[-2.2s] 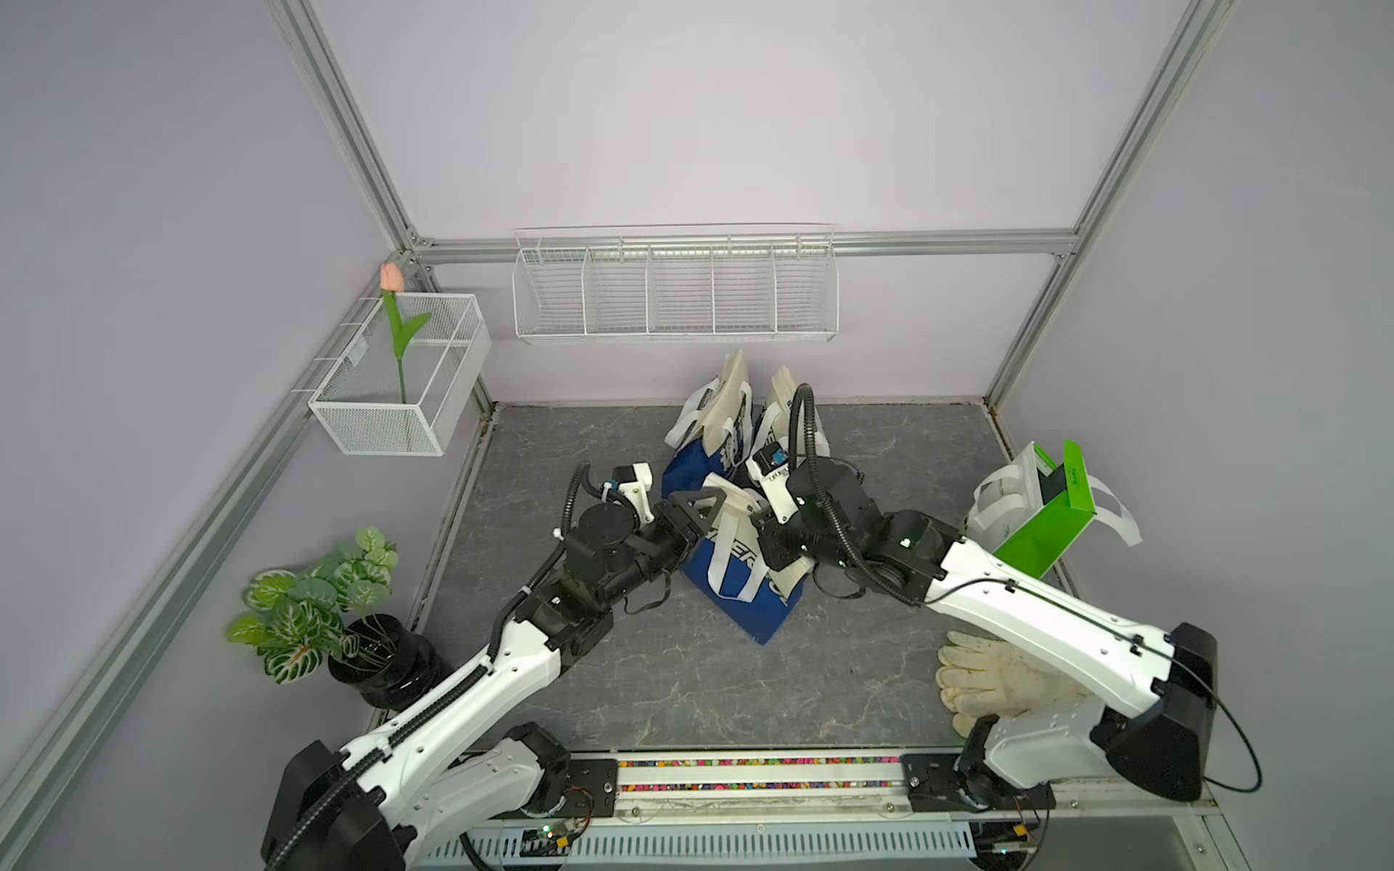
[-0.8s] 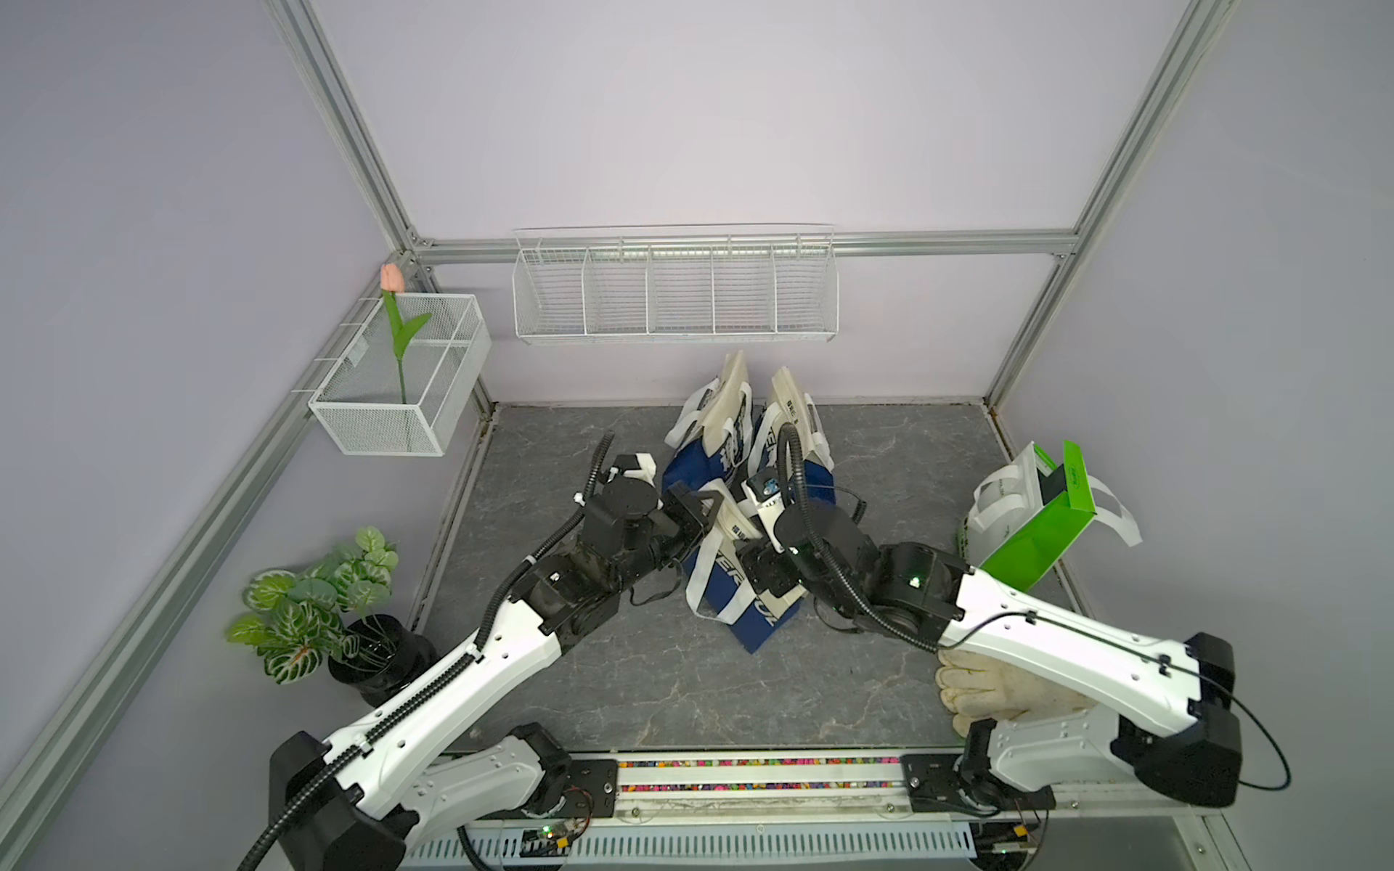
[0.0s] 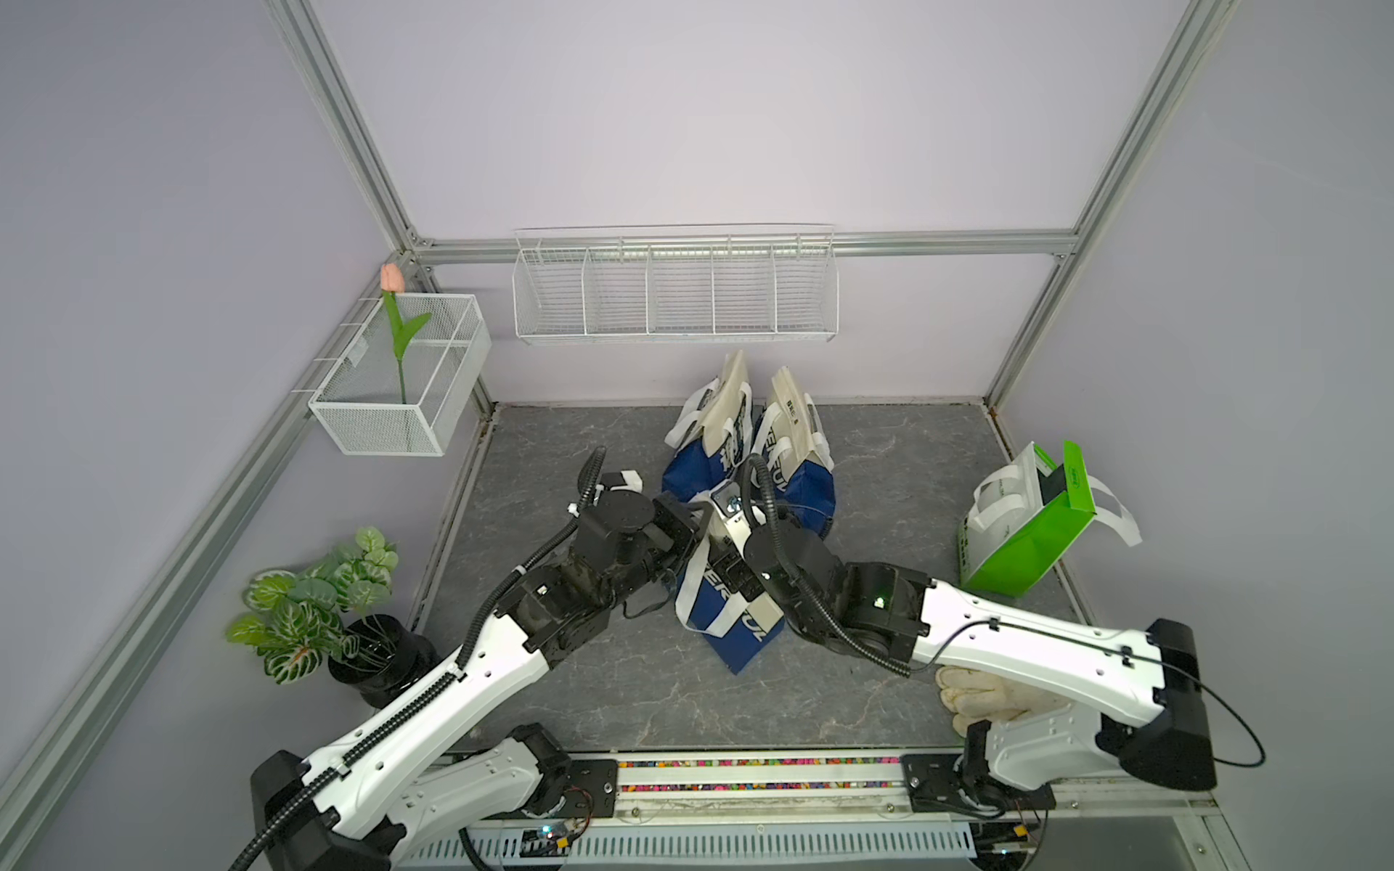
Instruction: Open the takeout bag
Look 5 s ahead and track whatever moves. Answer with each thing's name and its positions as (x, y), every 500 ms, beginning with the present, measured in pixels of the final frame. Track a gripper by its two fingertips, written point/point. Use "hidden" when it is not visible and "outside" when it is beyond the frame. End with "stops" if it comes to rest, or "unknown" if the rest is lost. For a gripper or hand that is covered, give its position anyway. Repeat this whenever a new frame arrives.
blue and white takeout bag: (730, 588) (728, 586) (732, 572) (732, 570) (727, 567) (704, 562) (716, 556) (734, 557) (738, 556) (742, 560) (746, 564)
robot's left gripper: (710, 509)/(710, 508) (714, 512)/(714, 511) (708, 513)/(709, 513) (703, 518)/(703, 517) (707, 518)/(707, 517) (692, 516)/(692, 514) (690, 503)/(690, 502) (698, 505)/(699, 504) (702, 505)/(702, 504) (725, 502)/(730, 490) (756, 484)/(759, 477)
robot's right gripper: (712, 539)/(755, 505) (736, 537)/(773, 515) (770, 529)/(801, 513) (750, 564)/(799, 528) (717, 540)/(768, 497) (723, 529)/(767, 495) (753, 553)/(805, 520) (782, 550)/(816, 538) (778, 533)/(786, 529) (764, 558)/(766, 557) (769, 560)/(771, 559)

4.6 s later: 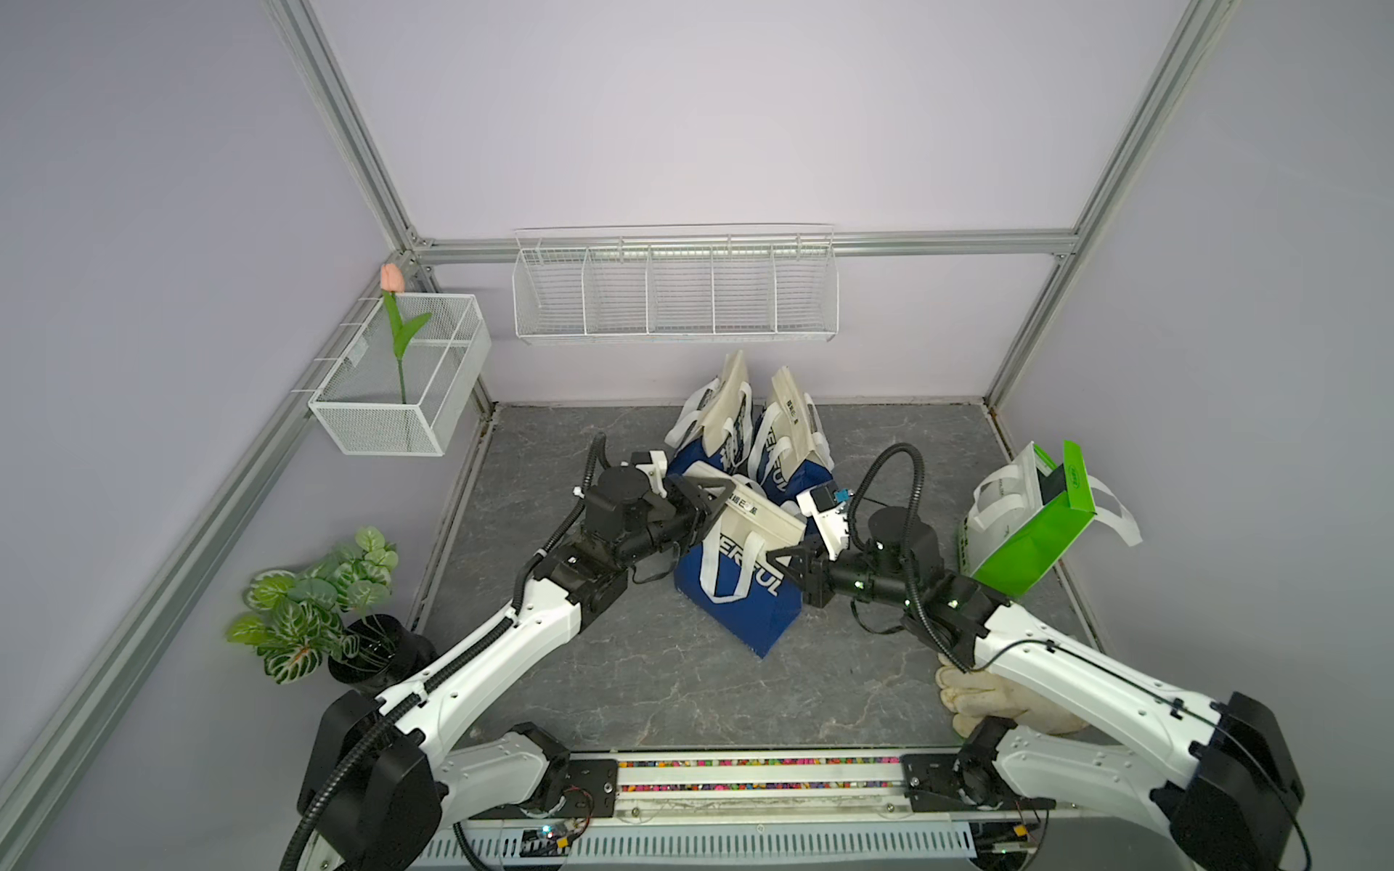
robot's left gripper: (729, 495)/(732, 484) (759, 486)/(763, 479) (764, 497)/(769, 490) (765, 495)/(765, 495) (754, 507)/(754, 507) (739, 490)/(739, 489) (737, 502)/(738, 501) (737, 505)/(738, 504) (737, 504)/(737, 503) (733, 505)/(734, 504) (694, 522)/(728, 500)
robot's right gripper: (765, 558)/(767, 557) (770, 560)/(772, 559) (776, 560)/(777, 559) (785, 562)/(800, 555) (785, 567)/(787, 566) (802, 585)/(821, 579) (796, 567)/(857, 526) (756, 562)/(805, 509) (746, 551)/(791, 510) (773, 526)/(784, 517) (787, 518)/(790, 516)

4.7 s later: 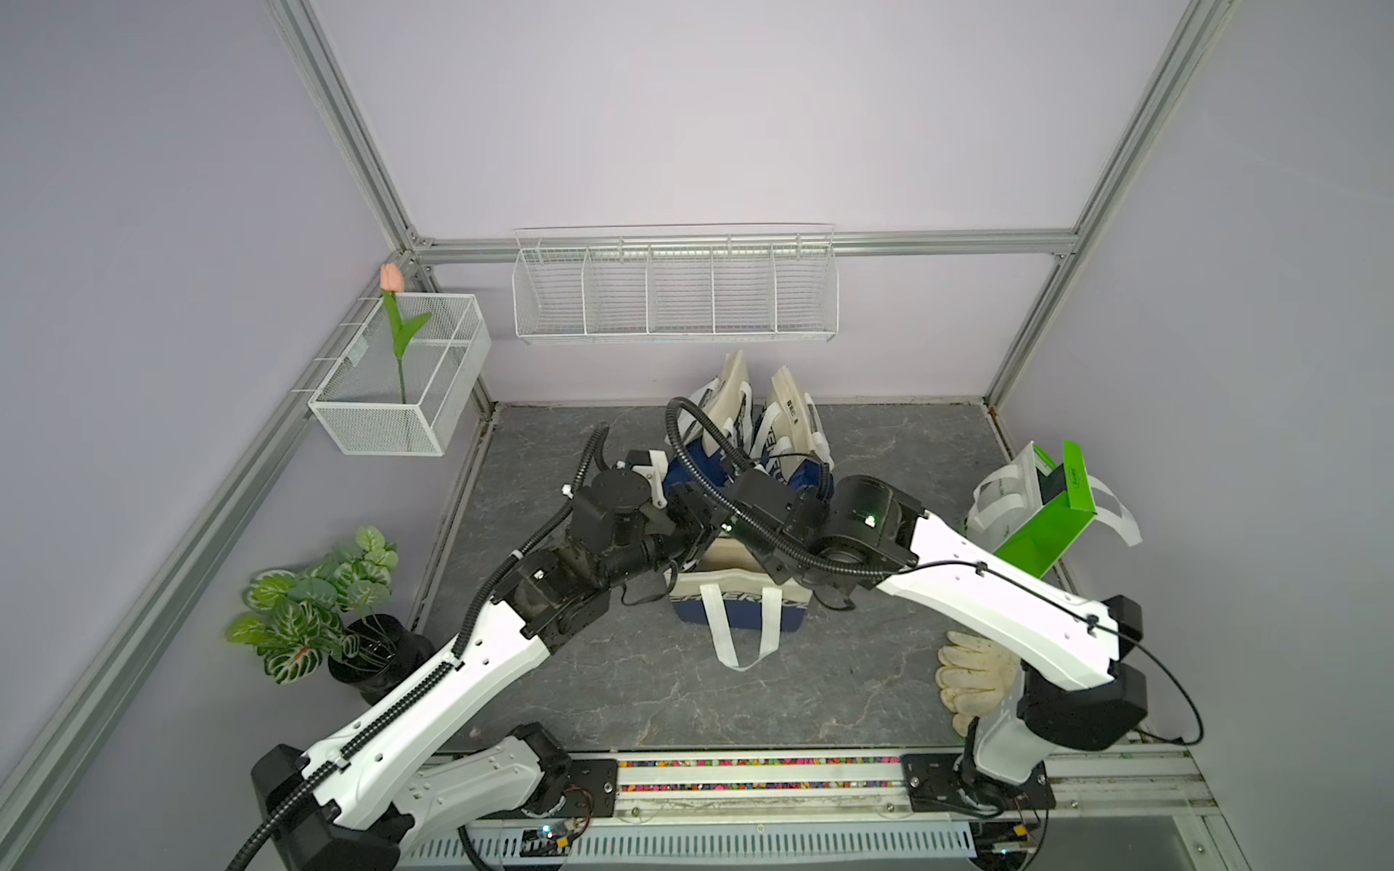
blue and white takeout bag: (738, 575) (738, 574) (738, 573) (741, 573) (743, 574) (716, 554) (644, 502) (572, 450) (535, 461) (528, 466) (518, 466)
robot's left gripper: (730, 510)/(740, 495) (670, 561)/(703, 549) (708, 606)/(746, 589) (707, 590)/(743, 568) (711, 580)/(724, 571) (667, 567)/(668, 566) (573, 507)/(574, 506) (540, 442)/(541, 441) (516, 460)/(517, 460) (499, 477)/(529, 449) (657, 526)/(682, 513)
robot's right gripper: (782, 519)/(784, 517) (786, 521)/(789, 519) (778, 531)/(781, 529) (779, 538)/(782, 537) (788, 548)/(791, 547) (782, 530)/(785, 529) (716, 503)/(760, 489) (795, 544)/(838, 528) (809, 564)/(854, 550) (816, 479)/(870, 476) (788, 435)/(818, 432)

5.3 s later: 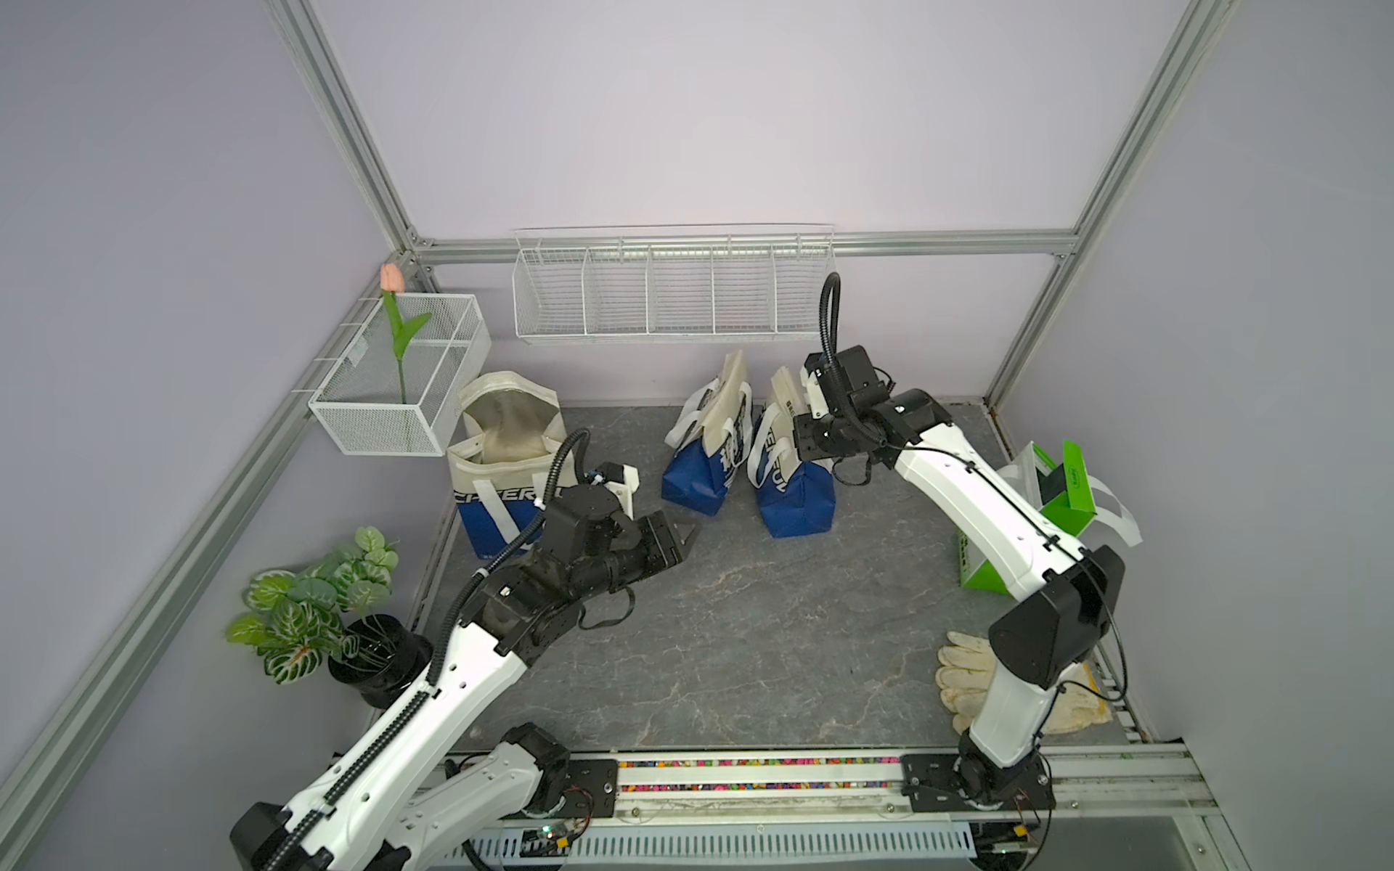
blue and white takeout bag: (793, 459) (806, 499) (810, 507) (810, 507) (813, 509) (805, 513) (803, 516) (809, 515) (815, 514) (817, 527) (814, 527)
robot's left gripper: (676, 537)/(699, 525) (714, 489)/(736, 475) (761, 464)/(774, 451) (768, 459)/(782, 444) (772, 459)/(787, 445) (787, 455)/(798, 442) (805, 434)/(811, 426) (815, 433)/(815, 433) (791, 449)/(791, 449) stops
robot's right gripper: (799, 438)/(811, 437) (835, 482)/(838, 481) (821, 495)/(854, 488) (810, 472)/(833, 468) (830, 474)/(832, 474) (820, 476)/(822, 477) (823, 475)/(825, 476) (835, 475)/(836, 475) (825, 486)/(860, 476) (798, 478)/(850, 453) (792, 478)/(840, 451)

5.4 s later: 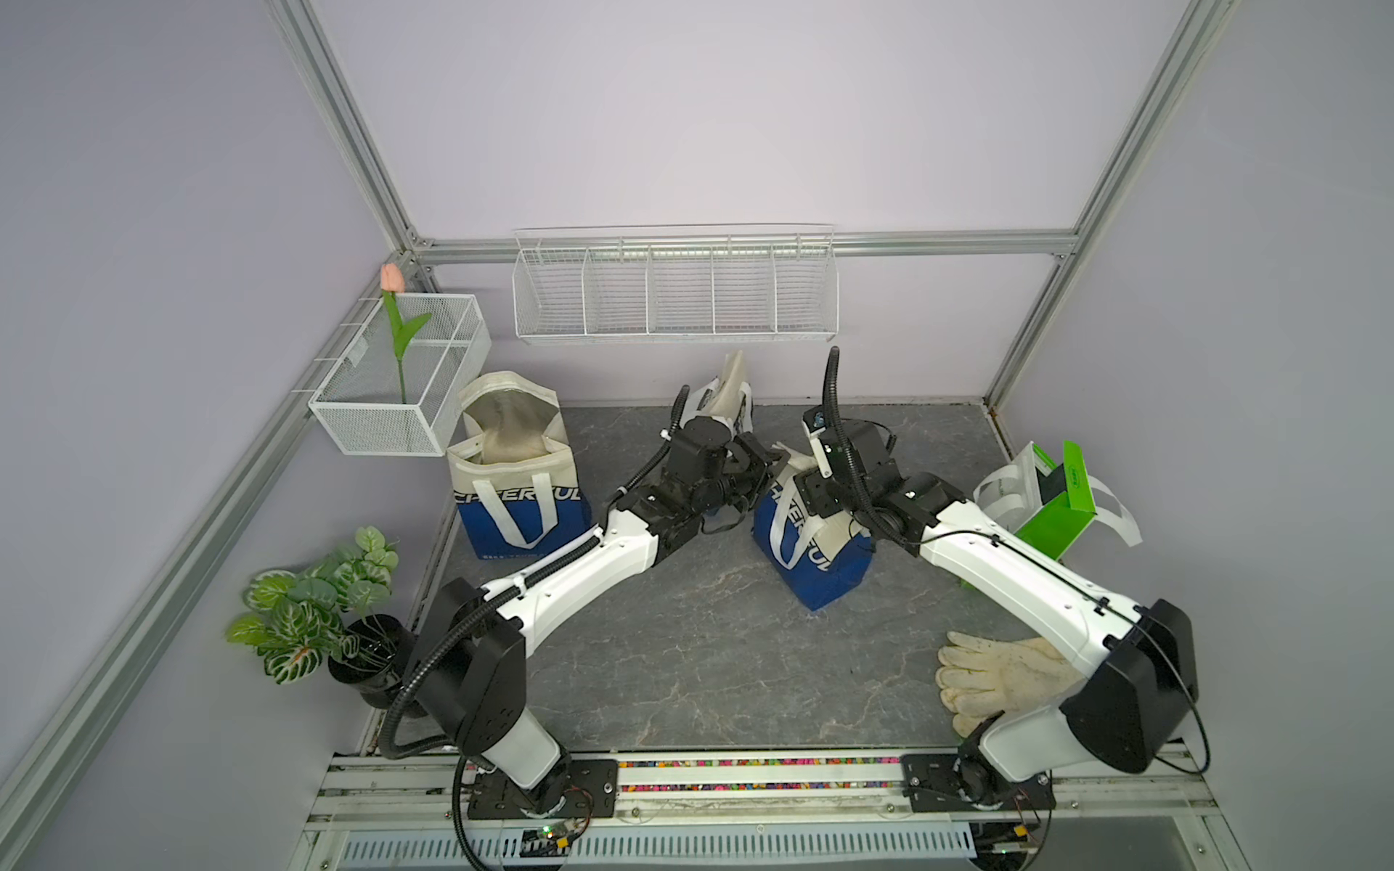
blue and white takeout bag: (812, 527) (797, 523) (816, 527) (824, 529) (828, 531) (829, 536) (826, 536) (841, 531) (836, 525) (828, 516) (833, 512)
robot's left gripper: (786, 455)/(787, 455) (780, 458)/(780, 457) (789, 474)/(797, 460) (815, 468)/(822, 453) (841, 468)/(841, 467) (821, 471)/(821, 470) (829, 475)/(835, 466) (851, 469)/(852, 468) (840, 461)/(840, 461) (835, 457)/(835, 456) (842, 464)/(847, 454)
robot's right gripper: (805, 479)/(848, 458) (802, 484)/(838, 467) (820, 495)/(834, 489) (815, 501)/(827, 496) (819, 501)/(833, 497) (833, 528)/(877, 512) (834, 538)/(873, 526) (844, 533)/(884, 525) (851, 570)/(882, 565) (837, 535)/(853, 535) (843, 535)/(845, 535)

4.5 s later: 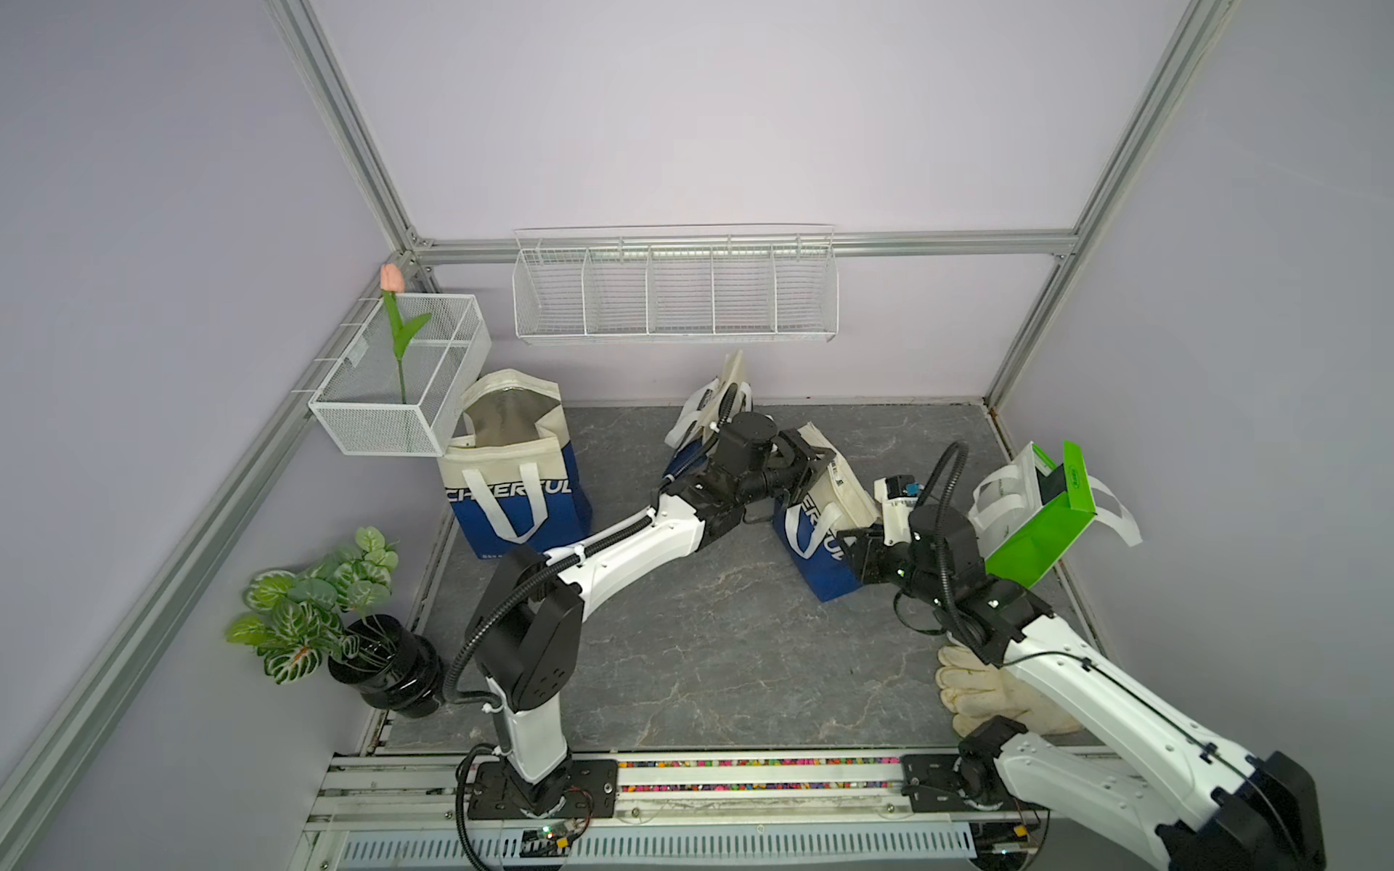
robot's left gripper: (835, 457)/(835, 456) (842, 464)/(847, 454) (851, 462)/(852, 461) (852, 452)/(853, 451) (852, 422)/(852, 421) (858, 434)/(858, 433) (864, 427)/(865, 426) (863, 430)/(863, 429) (858, 433)/(864, 423) (861, 421)/(867, 410) (856, 422)/(864, 410)
robot's right gripper: (837, 535)/(853, 535) (843, 535)/(845, 535) (854, 532)/(856, 532) (877, 517)/(880, 517) (870, 516)/(905, 511) (845, 477)/(902, 453) (836, 468)/(890, 451) (856, 461)/(892, 451) (896, 455)/(922, 448) (858, 463)/(909, 447) (847, 469)/(898, 450)

